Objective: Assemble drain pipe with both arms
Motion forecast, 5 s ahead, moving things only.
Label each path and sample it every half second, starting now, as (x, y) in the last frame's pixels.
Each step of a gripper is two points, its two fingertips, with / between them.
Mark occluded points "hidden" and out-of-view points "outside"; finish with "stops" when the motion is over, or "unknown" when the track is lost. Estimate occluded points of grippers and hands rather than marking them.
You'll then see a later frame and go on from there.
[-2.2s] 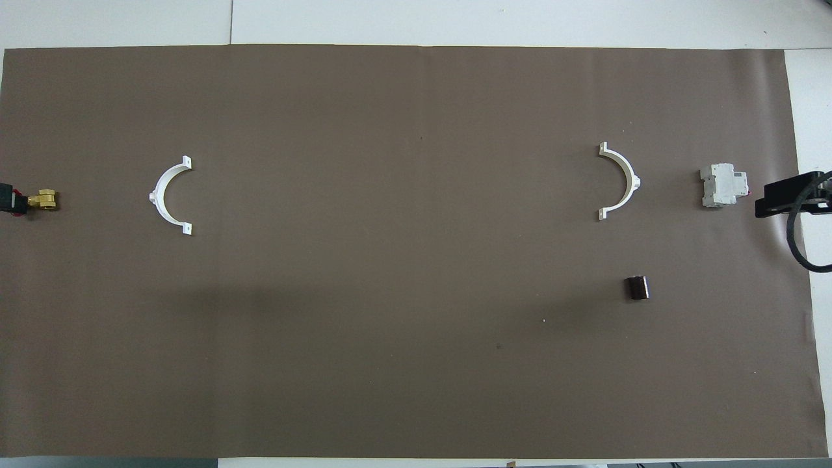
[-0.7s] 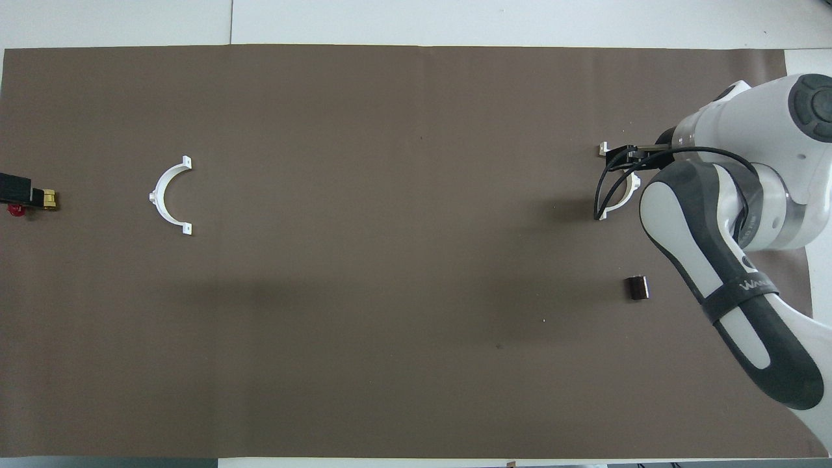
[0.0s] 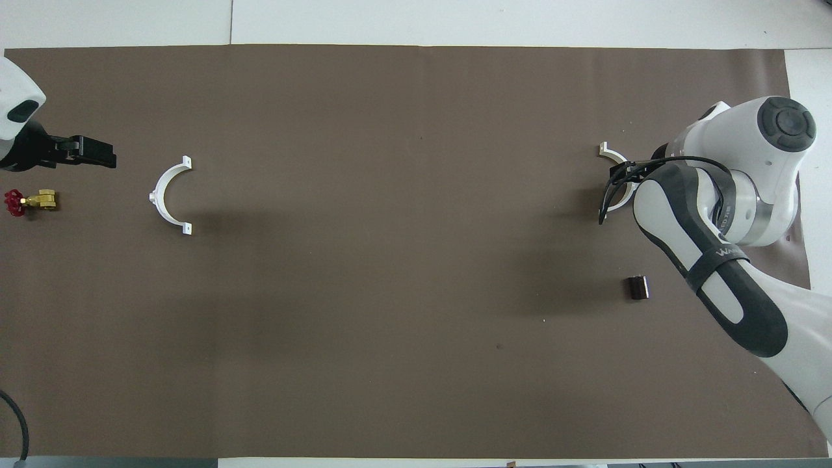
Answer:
white half-ring pipe clamp: (170, 195) (170, 195) (170, 195) (170, 195) (167, 189) (150, 181) (135, 178) (178, 175) (258, 182) (322, 191) (344, 193)
white half-ring pipe clamp: (620, 181) (620, 181) (620, 181) (616, 179) (508, 169) (415, 187) (406, 201) (395, 204) stops
robot's left gripper: (108, 159)/(51, 159) (151, 173)/(102, 173) (177, 187)/(133, 186) (167, 192)/(145, 191) (155, 186)/(145, 185) (134, 179)/(123, 179) (117, 178)/(105, 178) (160, 173)/(148, 173) (240, 178)/(228, 179) (315, 188)/(304, 188) (332, 189)/(322, 188)
robot's right gripper: (655, 178)/(615, 180) (647, 179)/(619, 182) (642, 180)/(623, 182) (633, 177)/(623, 178) (513, 173)/(502, 172) (434, 188)/(423, 187) (422, 201)/(413, 201) (413, 202)/(399, 203) (459, 170)/(410, 171) (666, 142)/(602, 140) (792, 181)/(719, 174)

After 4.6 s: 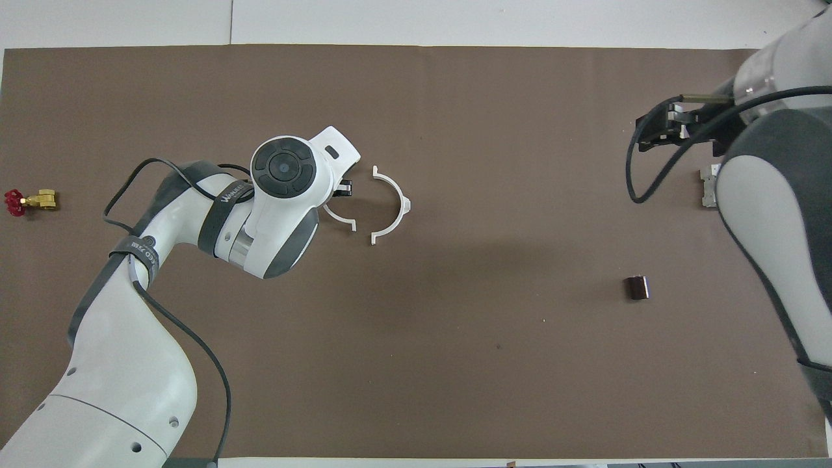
white half-ring pipe clamp: (335, 192) (346, 194) (351, 200) (355, 205) stops
robot's left gripper: (321, 189)/(311, 189) (333, 189)/(323, 189) (339, 195)/(329, 194) (341, 200)/(331, 198) (342, 200)/(332, 199) (342, 200)/(333, 198) (343, 199)/(333, 198) (343, 199)/(333, 198) (343, 199)/(334, 198) (344, 199)/(334, 197) (362, 204)/(330, 199)
robot's right gripper: (712, 148)/(644, 144) (788, 186)/(715, 179) (807, 210)/(731, 204) (808, 210)/(734, 205) (811, 210)/(737, 203) (815, 206)/(742, 198) outside/(759, 199) stops

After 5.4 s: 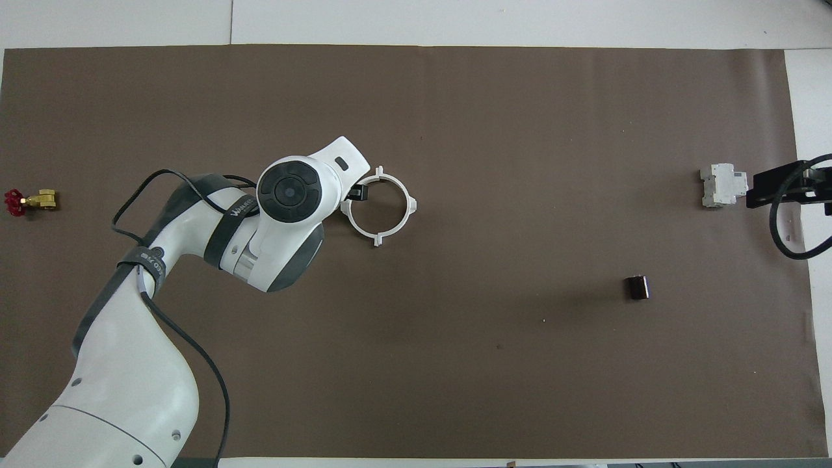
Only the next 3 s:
robot's left gripper: (348, 189)/(302, 186) (254, 165)/(204, 169) (144, 158)/(88, 166) (48, 151)/outside (20, 165)/outside (25, 177)/outside (24, 190)/outside

